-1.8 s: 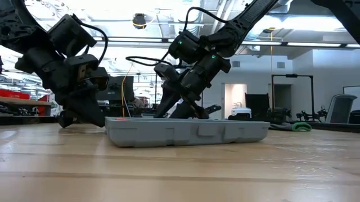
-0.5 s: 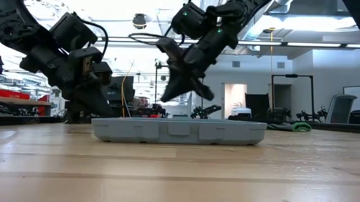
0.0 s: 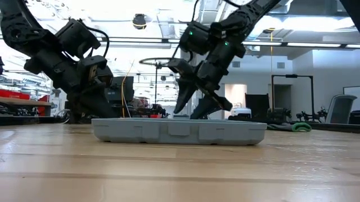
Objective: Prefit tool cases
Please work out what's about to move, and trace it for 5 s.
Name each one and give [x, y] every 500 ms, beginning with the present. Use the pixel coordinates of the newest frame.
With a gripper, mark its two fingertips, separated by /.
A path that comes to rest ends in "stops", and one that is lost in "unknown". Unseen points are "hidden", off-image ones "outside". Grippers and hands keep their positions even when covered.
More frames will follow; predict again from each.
gray plastic tool case: [179, 131] [178, 131] [182, 130] [185, 130] [192, 133] [209, 134] [214, 134] [213, 133] [209, 133] [206, 133] [202, 134]
left gripper: [116, 121]/[110, 121] [124, 120]/[118, 120] [124, 125]/[116, 123] [133, 125]/[126, 123] [135, 125]/[128, 124] [135, 125]/[128, 124] [136, 125]/[128, 125] [135, 125]/[128, 125] [133, 126]/[126, 125] [130, 127]/[124, 126] [130, 127]/[124, 127]
right gripper: [174, 113]/[190, 118] [172, 112]/[188, 118] [178, 111]/[192, 118] [183, 114]/[197, 120] [182, 114]/[198, 121] [162, 90]/[174, 105] [179, 97]/[188, 109] [189, 112]/[201, 119] [184, 115]/[199, 121] [178, 116]/[193, 122] [174, 113]/[190, 121]

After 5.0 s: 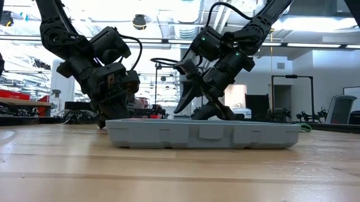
gray plastic tool case: [202, 134] [212, 132] [201, 133] [204, 133] [207, 132] [204, 132] [204, 132] [193, 132] [174, 131] [174, 134] [174, 134]
hex key set in red holder: hidden hidden [175, 118] [174, 117] [165, 112] [166, 112] [166, 112] [165, 113] [162, 80] [181, 93] [199, 104]
left gripper: [130, 127]/[124, 127] [130, 128]/[123, 129] [130, 128]/[123, 128] [129, 128]/[123, 128] [129, 128]/[123, 128] [129, 128]/[123, 128] [129, 128]/[123, 128] [129, 128]/[123, 128] [120, 119]/[113, 119] [116, 117]/[111, 116] [115, 114]/[109, 113]
right gripper: [174, 113]/[190, 121] [169, 107]/[183, 119] [171, 105]/[181, 119] [172, 109]/[180, 118] [169, 103]/[172, 107] [168, 101]/[173, 109] [167, 102]/[174, 111] [166, 112]/[170, 115] [163, 78]/[166, 82] [182, 90]/[184, 94] [200, 102]/[203, 106]

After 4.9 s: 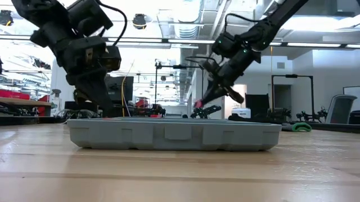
left gripper: [115, 114]/[110, 113] [111, 114]/[106, 114] [108, 115]/[103, 114] [117, 104]/[113, 104] [133, 111]/[127, 111] [134, 124]/[128, 123] [140, 118]/[135, 117] [139, 120]/[133, 119] [137, 123]/[131, 123] stops
right gripper: [200, 102]/[202, 105] [202, 105]/[207, 110] [204, 109]/[212, 115] [196, 96]/[204, 104] [189, 88]/[196, 97] [187, 79]/[194, 89] [188, 70]/[194, 80] stops

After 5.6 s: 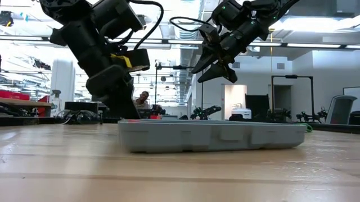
gray plastic tool case: [211, 135] [201, 128] [201, 131] [201, 131] [201, 131] [201, 131] [201, 131] [201, 131] [202, 131] [203, 131] [196, 131]
small black bit holder: hidden [139, 107] [141, 103] [134, 110] [128, 117] [124, 123] stops
left gripper: [142, 124]/[137, 124] [143, 106]/[138, 107] [146, 102]/[141, 102] [139, 108]/[135, 108] [132, 114]/[128, 114] [131, 120]/[122, 119] [137, 114]/[131, 113] [141, 105]/[134, 107] [118, 116]/[111, 118] [103, 123]/[98, 125] [94, 126]/[88, 129]
right gripper: [192, 72]/[198, 82] [192, 73]/[199, 82] [193, 72]/[199, 81] [194, 76]/[201, 86] [196, 81]/[204, 91] [195, 81]/[203, 91] [201, 85]/[209, 95] [216, 105]/[222, 114] [231, 118]/[236, 123] [244, 122]/[250, 126] [250, 125]/[257, 128]

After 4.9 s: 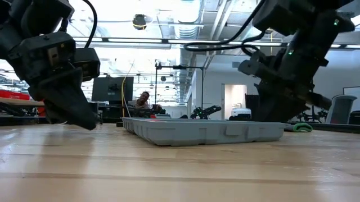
gray plastic tool case: [203, 131] [169, 131] [144, 125] [133, 129] [130, 131] [130, 131] [126, 131] [123, 131] [131, 131] [143, 131] [150, 131]
left gripper: [96, 126]/[91, 130] [85, 126]/[79, 128] [74, 118]/[64, 121] [72, 119]/[64, 121] [79, 102]/[73, 105] [89, 91]/[84, 95] [72, 95]/[67, 99] [60, 114]/[52, 116] [72, 115]/[64, 117] [91, 100]/[86, 102] [106, 94]/[101, 98]
right gripper: [254, 125]/[261, 127] [232, 125]/[242, 131] [216, 124]/[227, 135] [209, 122]/[222, 130] [191, 99]/[200, 109] [190, 98]/[196, 105] [183, 110]/[188, 115] [169, 105]/[174, 110] [174, 103]/[180, 108] [193, 114]/[199, 118] [204, 121]/[210, 124]

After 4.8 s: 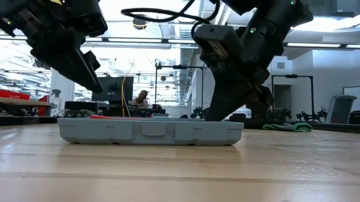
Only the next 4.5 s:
gray plastic tool case: [150, 131] [149, 131] [148, 131] [147, 131] [145, 131] [150, 131] [151, 130] [146, 130] [140, 130] [133, 130]
left gripper: [103, 90]/[99, 94] [110, 101]/[104, 103] [116, 110]/[108, 112] [116, 116]/[108, 118] [116, 122]/[107, 123] [122, 123]/[115, 125] [126, 121]/[119, 122] [124, 109]/[119, 110] [127, 95]/[123, 98] [124, 99]/[118, 101]
right gripper: [205, 121]/[211, 124] [203, 121]/[209, 124] [202, 120]/[208, 123] [201, 120]/[207, 123] [200, 120]/[207, 123] [200, 120]/[207, 123] [198, 105]/[204, 109] [195, 87]/[201, 91] [192, 105]/[197, 110] [186, 119]/[192, 123]

